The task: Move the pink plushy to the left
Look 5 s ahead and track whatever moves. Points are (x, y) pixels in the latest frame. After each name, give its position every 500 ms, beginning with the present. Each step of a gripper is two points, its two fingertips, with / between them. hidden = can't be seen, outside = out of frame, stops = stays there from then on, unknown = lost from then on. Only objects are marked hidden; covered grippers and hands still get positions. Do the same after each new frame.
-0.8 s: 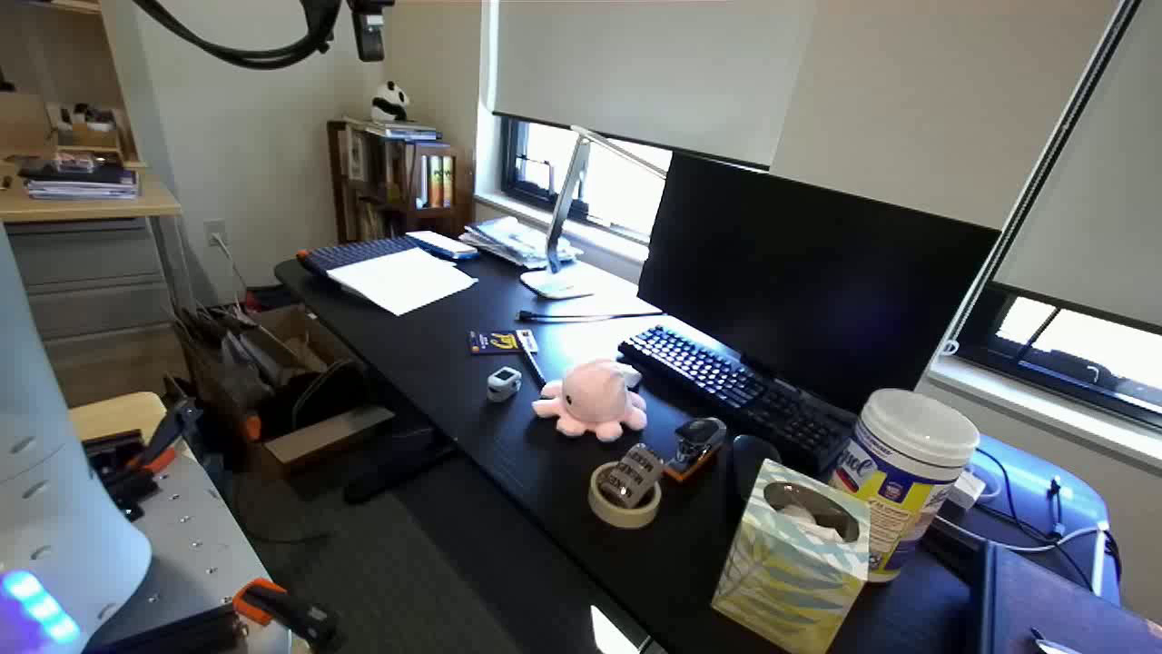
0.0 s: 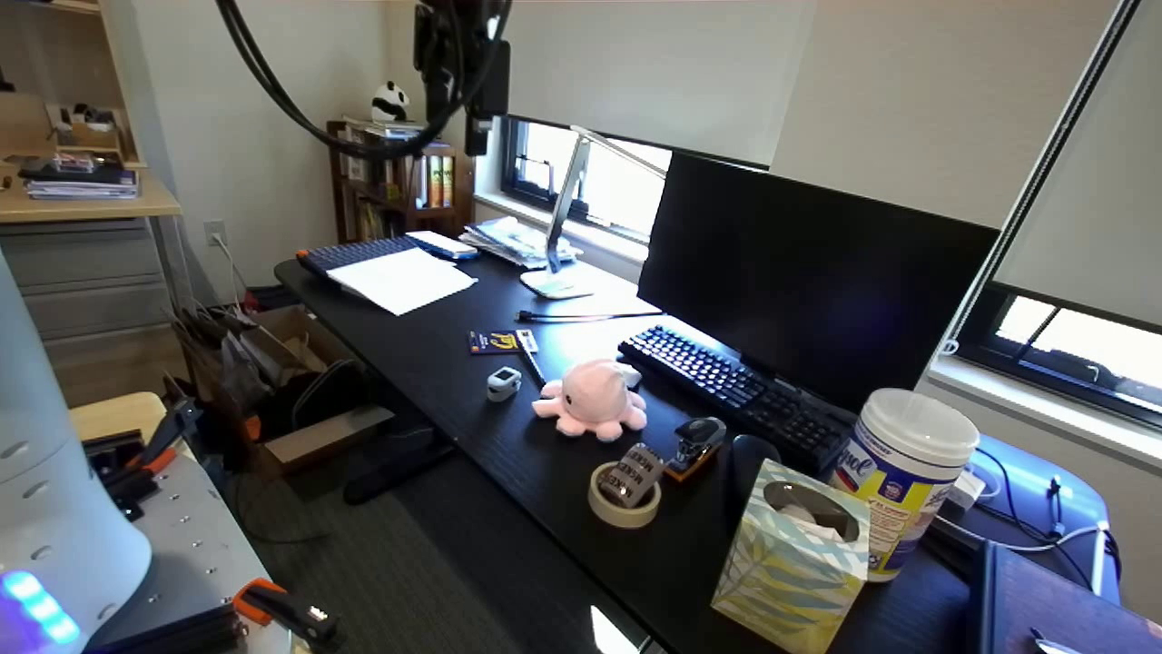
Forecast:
pink octopus plush toy: (590, 398) (590, 398) (590, 398) (590, 398) (590, 398) (590, 398) (587, 402) (574, 365) (563, 272) (568, 242) (561, 228)
gripper: (474, 154)/(439, 125) (565, 251)/(528, 221) (582, 258)/(546, 229) (601, 319)/(567, 291) (617, 359)/(576, 340) (615, 383)/(575, 365) (603, 393)/(578, 379) (576, 360)/(570, 356) (568, 234)/(565, 232) (568, 224)/(564, 222) (560, 201)/(557, 200)

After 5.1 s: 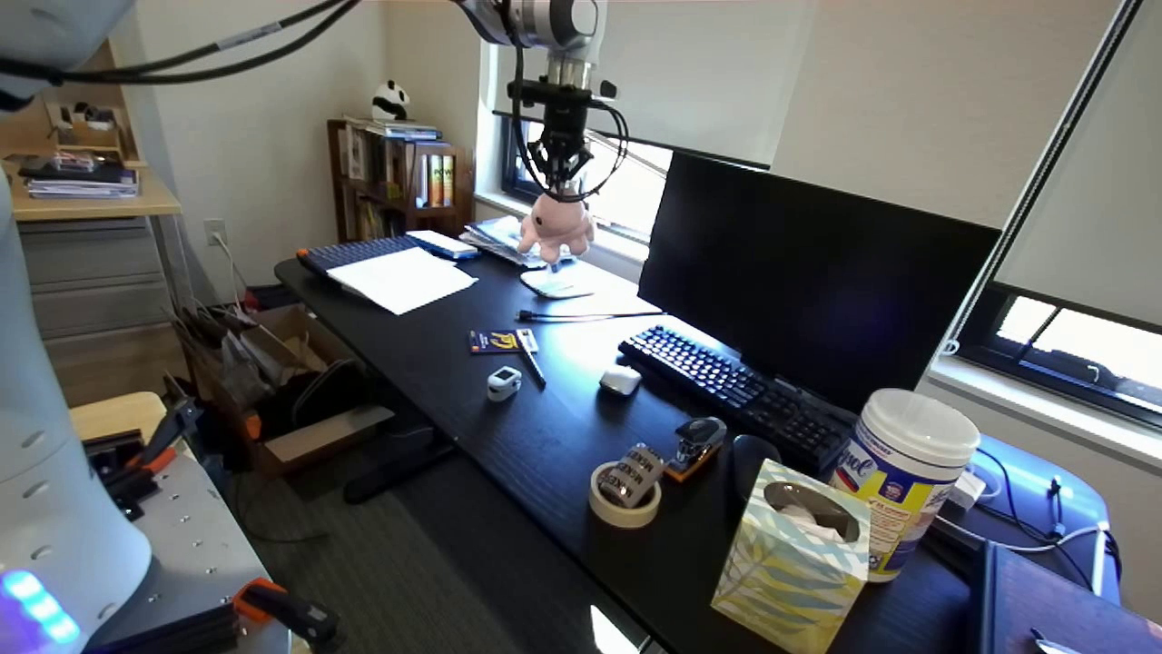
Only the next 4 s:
pink octopus plush toy: (557, 223) (555, 225) (552, 230) (541, 249) (531, 267) (528, 280) stops
gripper: (557, 202)/(553, 201) (558, 205)/(555, 204) (547, 209)/(544, 208) (538, 232)/(535, 232) (529, 252)/(526, 252) (529, 260)/(523, 261) (545, 251)/(520, 255) (554, 216)/(518, 224) (562, 191)/(522, 198)

